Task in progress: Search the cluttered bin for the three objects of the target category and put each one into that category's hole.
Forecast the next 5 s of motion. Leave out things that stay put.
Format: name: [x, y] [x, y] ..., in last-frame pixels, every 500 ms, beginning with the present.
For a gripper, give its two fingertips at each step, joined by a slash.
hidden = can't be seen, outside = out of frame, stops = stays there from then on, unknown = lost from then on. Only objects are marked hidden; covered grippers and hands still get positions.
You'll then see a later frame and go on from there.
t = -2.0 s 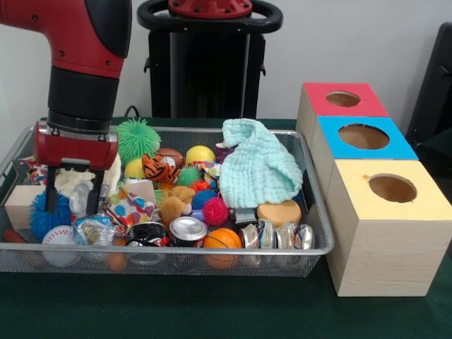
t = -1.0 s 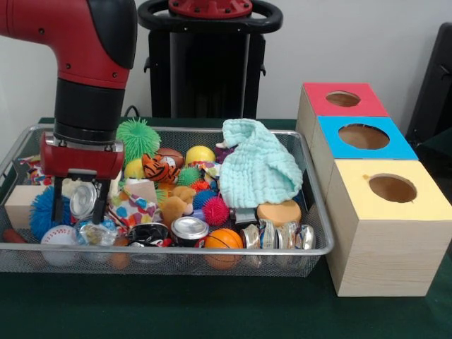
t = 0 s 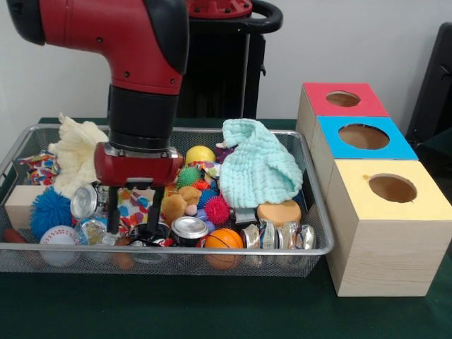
gripper: [143, 231]/[115, 233] [153, 239]/[126, 242] [112, 229]/[82, 229] [90, 220]/[57, 219] [113, 226]/[82, 226] [122, 230]/[92, 231] [125, 238]/[95, 239] [123, 238]/[94, 240] [116, 236]/[87, 237] [111, 237]/[84, 237] [116, 243]/[90, 244]

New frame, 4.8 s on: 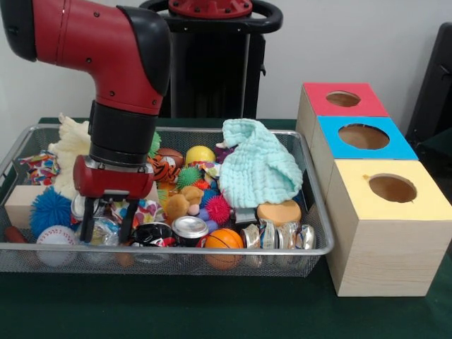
crushed clear plastic bottle: [99, 237] [95, 238] [81, 235] [76, 236] [76, 237] [73, 236] [59, 221] [60, 226] [64, 241] [62, 244] [61, 245]
crushed black can: [90, 206] [89, 204] [84, 199] [82, 197] [82, 197] [83, 197] [88, 195] [90, 195] [89, 197] [89, 197] [88, 201]
white baseball: [56, 246] [53, 245] [40, 242] [36, 240] [36, 239] [33, 238] [27, 239] [27, 243] [25, 244] stops
gripper: [116, 241]/[89, 242] [115, 246]/[89, 246] [101, 243]/[75, 243] [92, 245]/[68, 244] [85, 246]/[74, 245] [81, 245]/[74, 244] [57, 217]/[57, 217] [48, 178]/[48, 178] [65, 168]/[65, 168] [82, 171]/[82, 171] [110, 192]/[110, 192]

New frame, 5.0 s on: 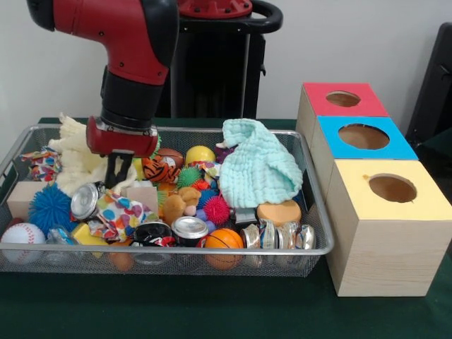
crushed black can: [88, 201] [80, 206] [76, 208] [74, 209] stops
gripper: [111, 195]/[111, 195] [115, 202]/[91, 201] [113, 194]/[87, 193] [91, 140]/[63, 136] [87, 159]/[57, 155] [104, 178]/[75, 176] [105, 182]/[76, 180] [91, 198]/[60, 196] [81, 220]/[49, 218] [100, 242]/[68, 241] [104, 243]/[73, 242]

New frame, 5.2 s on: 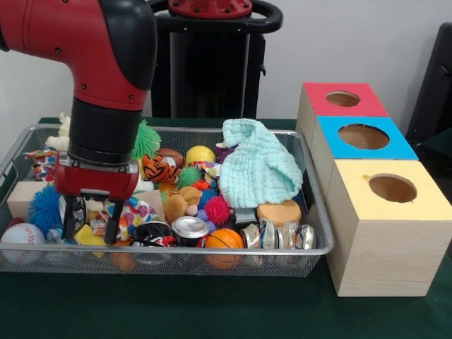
crushed black can: [73, 211] [72, 212] [71, 213] [64, 214] [59, 215] [59, 215] [58, 215] [56, 215] [57, 215] [58, 214] [73, 211]
gripper: [101, 242]/[70, 241] [87, 237]/[57, 236] [81, 238]/[52, 237] [69, 236]/[39, 234] [64, 241]/[35, 239] [63, 242]/[34, 240] [61, 243]/[32, 241] [59, 243]/[34, 241] [59, 243]/[34, 241] [60, 243]/[35, 239] [69, 239]/[49, 232]

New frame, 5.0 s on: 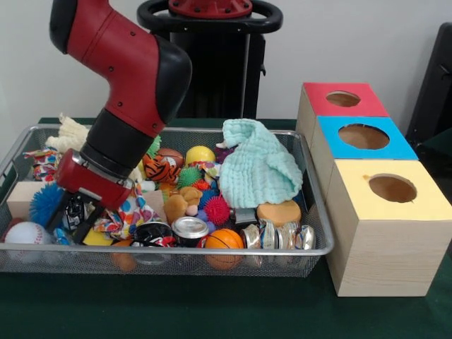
crushed black can: [73, 211] [71, 210] [69, 210] [67, 210] [69, 207] [80, 207] [90, 210] [96, 211] [89, 212] [87, 215] [83, 219]
gripper: [69, 239]/[49, 232] [59, 237]/[45, 231] [57, 238]/[44, 233] [57, 237]/[45, 233] [60, 235]/[51, 233] [69, 239]/[66, 238] [83, 246]/[81, 245] [86, 244]/[85, 244] [86, 242]/[74, 241] [100, 243]/[71, 239] [88, 236]/[58, 231]

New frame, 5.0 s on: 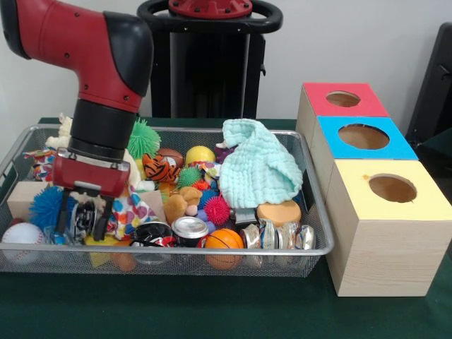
crushed clear plastic bottle: [58, 244] [59, 244] [57, 246] [58, 246] [59, 246] [61, 241] [63, 237] [62, 234] [61, 232] [60, 242] [62, 242]
crushed black can: [83, 219] [73, 219] [74, 220] [76, 212] [76, 214] [76, 207] [78, 204] [75, 200] [71, 195] [44, 200] [40, 201]
blue spiky ball: [52, 210] [52, 210] [52, 210] [51, 210] [50, 210] [50, 208] [50, 208] [50, 206] [49, 208] [48, 217] [47, 219]
gripper: [87, 236]/[58, 231] [62, 213]/[31, 207] [60, 216]/[30, 210] [83, 237]/[54, 232] [94, 241]/[66, 237] [91, 231]/[63, 228] [95, 227]/[67, 224] [90, 224]/[62, 221] [81, 217]/[55, 214] [54, 227]/[28, 222] [49, 230]/[22, 225]

